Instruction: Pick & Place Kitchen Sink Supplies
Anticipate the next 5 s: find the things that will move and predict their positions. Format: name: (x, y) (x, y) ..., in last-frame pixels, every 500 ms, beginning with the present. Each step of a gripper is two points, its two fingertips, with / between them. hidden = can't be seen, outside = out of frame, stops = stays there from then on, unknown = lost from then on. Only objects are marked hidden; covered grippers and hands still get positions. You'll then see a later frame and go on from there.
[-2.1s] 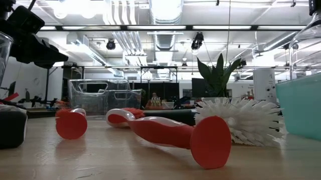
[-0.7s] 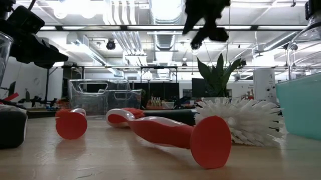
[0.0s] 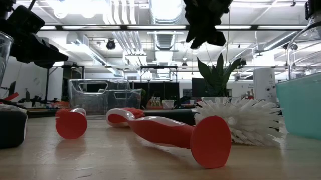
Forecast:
robot's left gripper: (67, 65)/(67, 65) (67, 65)/(67, 65) (67, 65)/(67, 65) (69, 66)/(68, 66) (73, 46)/(72, 46) (75, 28)/(74, 27) (95, 19)/(92, 3) (140, 6)/outside (177, 37)/(179, 27) (198, 71)/(197, 69) (194, 106)/(190, 110)
robot's right gripper: (188, 42)/(191, 47) (212, 23)/(212, 23) (230, 3)/(230, 3) outside outside (277, 1)/(277, 1) (287, 14)/(287, 14) (295, 11)/(295, 11) (284, 34)/(284, 34) stops

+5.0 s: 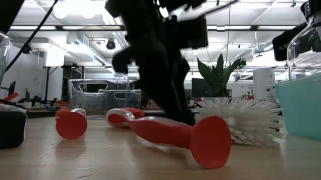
white bristle brush with black handle: (216, 122) (213, 120) (202, 111) (156, 54) (129, 19) hidden hidden hidden hidden hidden hidden
red dish brush: (169, 134) (155, 134) (152, 135) stops
red dish brush: (71, 123) (64, 124) (59, 123) stops
black-handled brush: (12, 127) (12, 127) (12, 127) (12, 127) (12, 127) (12, 127) (12, 127) (15, 127) (19, 127) stops
robot's left gripper: (194, 106)/(190, 110) (194, 109)/(193, 111) (190, 98)/(189, 99) (159, 60)/(158, 59) outside outside outside outside outside outside outside

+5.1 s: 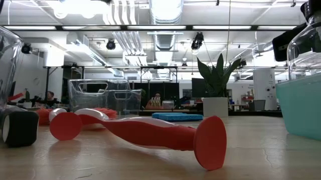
red dish brush: (152, 135) (152, 135) (152, 135) (150, 128) (148, 115) (129, 30) hidden hidden hidden hidden hidden
red dish brush: (59, 123) (59, 123) (59, 123) (50, 125) (35, 129) stops
black-handled brush: (19, 127) (19, 127) (19, 127) (15, 129) (9, 131) stops
robot's left gripper: outside (140, 61)/(124, 59) (147, 100)/(126, 108) (144, 120)/(130, 128) (158, 110)/(155, 112) (146, 29)/(145, 27) outside outside outside stops

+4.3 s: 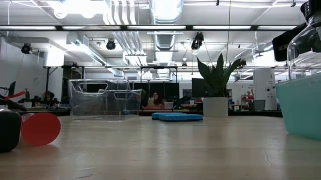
red dish brush: (35, 129) (35, 129) (35, 129) (36, 129) (37, 129) (37, 129) (37, 129) (37, 129) (37, 129) (37, 129) (49, 118)
robot's left gripper: outside outside outside outside outside (63, 26)/(57, 17) (86, 57)/(74, 50) (62, 86)/(42, 83) (44, 110)/(20, 108) (37, 128)/(14, 128) (35, 126)/(32, 126)

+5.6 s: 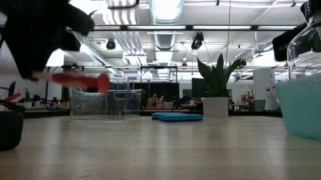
robot's left gripper: (41, 84)/(38, 84) outside outside outside outside outside outside (22, 48)/(7, 38) (17, 82)/outside outside outside

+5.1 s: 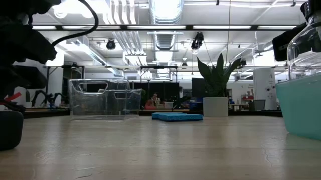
black-handled brush: (10, 130) (13, 130) (16, 129) (11, 128) (11, 128) (25, 94) (39, 59) (53, 25) hidden hidden hidden
robot's left gripper: outside (5, 123)/outside (8, 115)/(4, 113) (17, 85)/(6, 79) (7, 117)/outside (4, 134)/outside (0, 112)/outside (19, 36)/(11, 25) outside outside outside

